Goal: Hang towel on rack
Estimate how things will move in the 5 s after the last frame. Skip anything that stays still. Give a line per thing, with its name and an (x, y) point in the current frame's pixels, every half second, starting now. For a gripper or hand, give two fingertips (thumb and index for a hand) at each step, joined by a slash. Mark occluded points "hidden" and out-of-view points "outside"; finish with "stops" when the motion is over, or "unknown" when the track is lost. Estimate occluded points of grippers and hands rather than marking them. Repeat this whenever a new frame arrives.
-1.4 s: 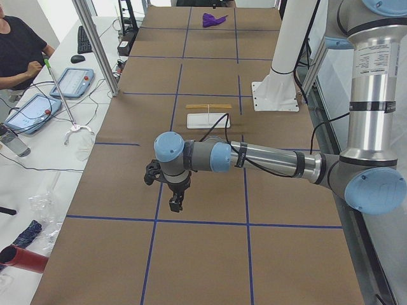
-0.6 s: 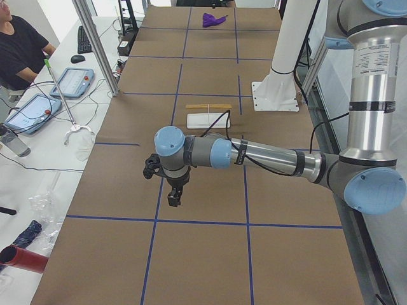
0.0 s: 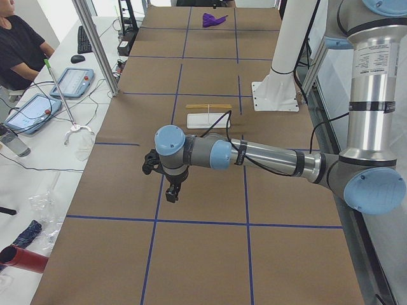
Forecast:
purple towel: (212, 20) (212, 20) (212, 20) (212, 20) (211, 20) (210, 20) (208, 19) (203, 18) (197, 26) (197, 35) (195, 40)
human hand on the left: outside outside outside outside outside outside (37, 46)/(34, 49) outside outside (1, 16)/(0, 11) outside
human hand on the right: outside outside outside outside outside outside (27, 35)/(27, 38) (20, 17)/(19, 14) (22, 25)/(20, 27) outside outside
robot's left gripper: (175, 199)/(184, 178) (176, 195)/(184, 175) (175, 194)/(184, 174) (175, 193)/(184, 173) (175, 193)/(184, 172) (175, 192)/(184, 172) (174, 191)/(182, 170) (164, 172)/(167, 151) (163, 143)/(161, 123) (169, 111)/(162, 94) (176, 93)/(165, 79)
robot's right gripper: (214, 10)/(213, 5) (214, 11)/(214, 7) (212, 19)/(212, 14) (212, 24)/(212, 19) (211, 26)/(211, 22) (209, 23)/(209, 23) (206, 13)/(206, 13) (200, 6)/(200, 6) (193, 16)/(193, 16) (194, 24)/(195, 24) (192, 30)/(193, 30)

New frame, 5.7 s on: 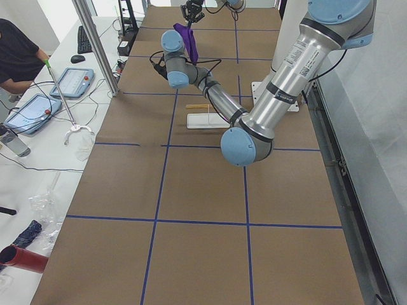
purple towel: (188, 42) (187, 41) (186, 41) (185, 40) (185, 40) (185, 40) (186, 40) (189, 46) (194, 62) (200, 78) (203, 93)
robot's left gripper: (184, 75)/(172, 63) (190, 69)/(177, 58) (194, 67)/(182, 56) (196, 66)/(184, 57) (196, 66)/(185, 57) (195, 64)/(186, 57) (192, 59)/(191, 58) (191, 58)/(191, 58) (190, 58)/(190, 58) (192, 62)/(192, 62) (197, 87)/(197, 87)
robot's right gripper: (186, 30)/(187, 31) (186, 30)/(187, 30) (184, 29)/(185, 30) (183, 29)/(184, 29) (183, 28)/(184, 29) (183, 28)/(184, 28) (183, 28)/(184, 28) (185, 26)/(189, 28) (184, 24)/(197, 30) (185, 27)/(197, 32) (187, 31)/(198, 33)

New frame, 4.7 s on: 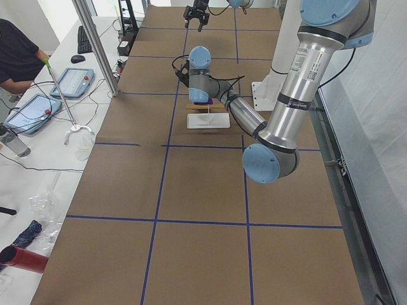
purple towel: (202, 86) (203, 100) (203, 111) (201, 114) stops
robot's left gripper: (195, 72)/(195, 72) (197, 101)/(197, 101) (194, 115)/(193, 113) (195, 126)/(188, 112) (188, 144)/(185, 126) (166, 184)/(173, 165) (154, 215)/(164, 195) (163, 213)/(171, 191) (172, 204)/(179, 183) (173, 201)/(181, 180) (175, 198)/(182, 177)
robot's right gripper: (186, 29)/(198, 33) (188, 32)/(199, 34) (188, 32)/(199, 34) (188, 32)/(199, 34) (191, 30)/(198, 28) (197, 19)/(199, 13) (205, 10)/(203, 4) (208, 8)/(206, 3) (208, 9)/(207, 4) stops

